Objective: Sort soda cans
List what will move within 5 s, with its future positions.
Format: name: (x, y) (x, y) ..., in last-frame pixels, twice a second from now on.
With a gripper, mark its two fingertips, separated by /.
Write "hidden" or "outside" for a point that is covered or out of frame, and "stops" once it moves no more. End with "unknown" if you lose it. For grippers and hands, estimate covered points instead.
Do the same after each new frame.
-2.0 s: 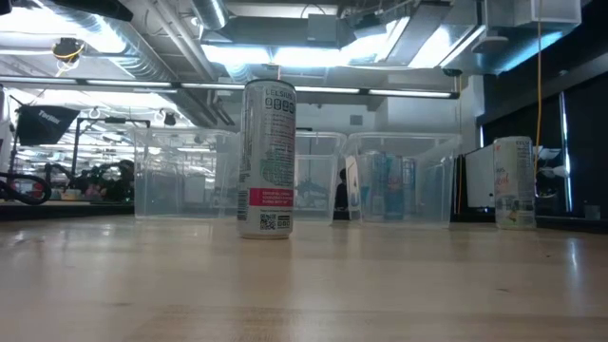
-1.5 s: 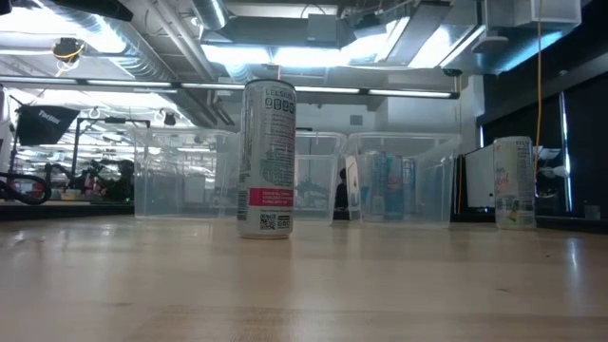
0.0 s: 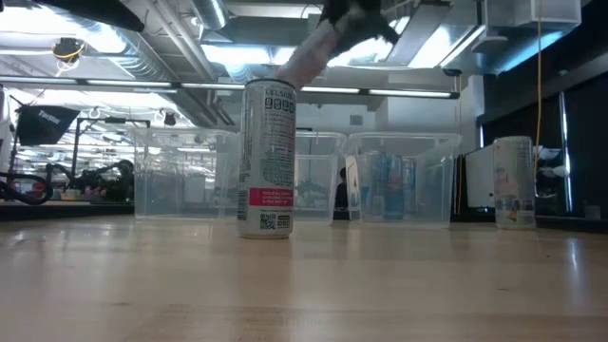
white and pink soda can: (307, 59) (307, 118) (306, 150) (314, 165) (314, 173) (308, 179) (300, 181) stops
robot's left gripper: (145, 26)/(140, 23) (156, 32)/(159, 31) (190, 70)/(197, 63) (195, 73)/(201, 66) (194, 72)/(199, 65) (194, 71)/(198, 65) (193, 72)/(198, 66) (192, 73)/(196, 68) (190, 76)/(191, 64) (208, 67)/(211, 51) (247, 86)/(258, 65)
robot's right gripper: (331, 55)/(318, 37) (334, 114)/(319, 100) (323, 135)/(306, 123) (332, 149)/(313, 142) (329, 163)/(311, 157) (324, 163)/(302, 154) (317, 157)/(297, 145) (327, 127)/(305, 115) (365, 62)/(331, 55) (425, 78)/(380, 62) (421, 107)/(396, 63)

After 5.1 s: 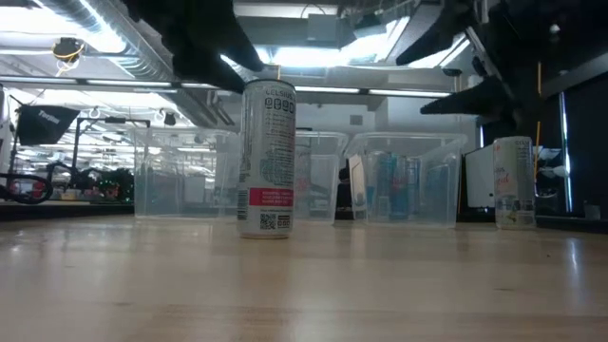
white and pink soda can: (267, 159) (265, 158) (260, 157) (263, 155) (275, 122) (289, 40) (281, 85) (277, 125) (276, 163) (278, 174) (279, 175)
robot's left gripper: (249, 91)/(260, 71) (273, 92)/(278, 74) (276, 90)/(280, 64) (275, 118)/(280, 101) (291, 91)/(294, 76) (289, 9)/outside (276, 62)/(289, 56) (275, 102)/(289, 99) (273, 136)/(289, 136) (274, 152)/(291, 152) (273, 154)/(290, 154)
robot's right gripper: (418, 110)/(396, 64) (409, 122)/(392, 73) (408, 137)/(390, 87) (408, 137)/(390, 88) (409, 138)/(390, 89) (408, 147)/(388, 97) stops

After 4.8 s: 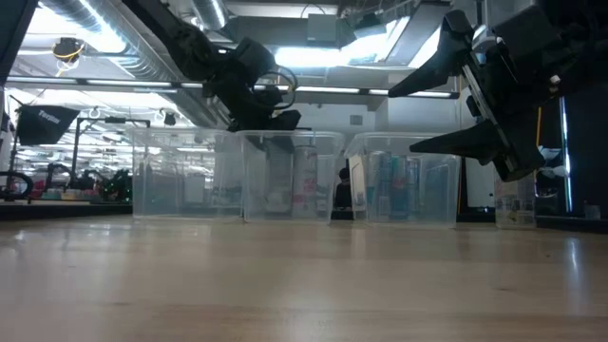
robot's left gripper: (273, 152)/(290, 152) (273, 157)/(290, 159) (273, 157)/(292, 158) (271, 143)/(291, 144) (272, 127)/(291, 127) (281, 123)/(298, 123) (266, 65)/(274, 54) (222, 48)/(215, 22) (123, 72)/(112, 38) (158, 7)/outside outside

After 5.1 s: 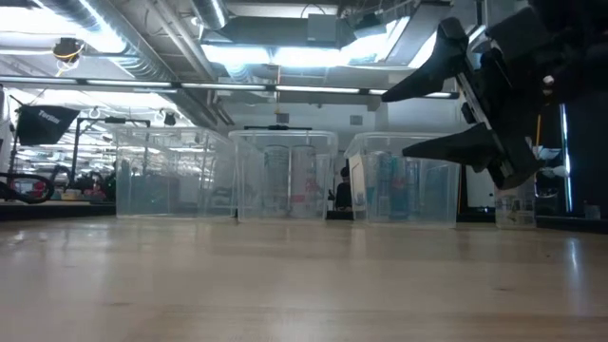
white and pink soda can: hidden hidden hidden hidden hidden hidden hidden (237, 56) (245, 84) (259, 131) (266, 160)
robot's left gripper: outside outside outside outside outside outside outside (197, 36)/(198, 22) (240, 60)/(249, 55) (249, 114)/(258, 114) (261, 139)/(267, 140)
robot's right gripper: (400, 151)/(382, 101) (398, 149)/(381, 99) (395, 143)/(380, 91) (396, 142)/(380, 90) (395, 140)/(380, 88) (395, 139)/(379, 87) (395, 139)/(379, 88) (395, 139)/(379, 88) (395, 139)/(379, 88) (395, 140)/(379, 88) (392, 151)/(376, 101)

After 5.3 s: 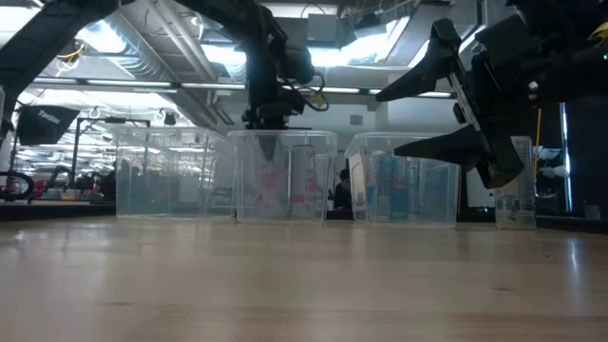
robot's left gripper: (262, 158)/(267, 160) (264, 161)/(271, 166) (265, 139)/(270, 145) (267, 58)/(272, 51) outside (232, 42)/(219, 36) (226, 53)/(209, 50) stops
robot's right gripper: (392, 150)/(376, 101) (393, 152)/(376, 102) (393, 153)/(377, 103) (395, 151)/(377, 101) (370, 100)/(348, 55) (502, 16)/(447, 32) outside outside outside outside/(577, 57) outside/(401, 14)

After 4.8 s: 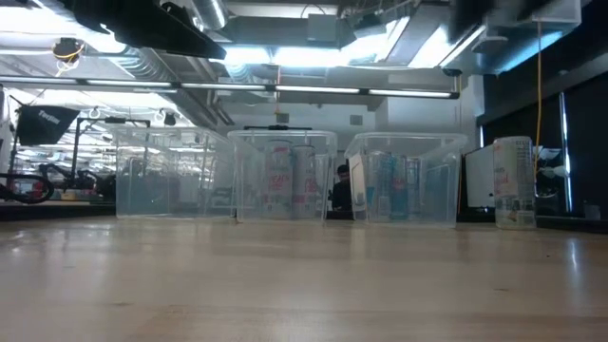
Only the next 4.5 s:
white and pink soda can: hidden hidden hidden hidden hidden hidden hidden (591, 133) (444, 66) (355, 66)
robot's right gripper: (524, 23)/(459, 43) outside outside outside outside outside outside outside (481, 72)/(447, 60) (360, 66)/(345, 46)

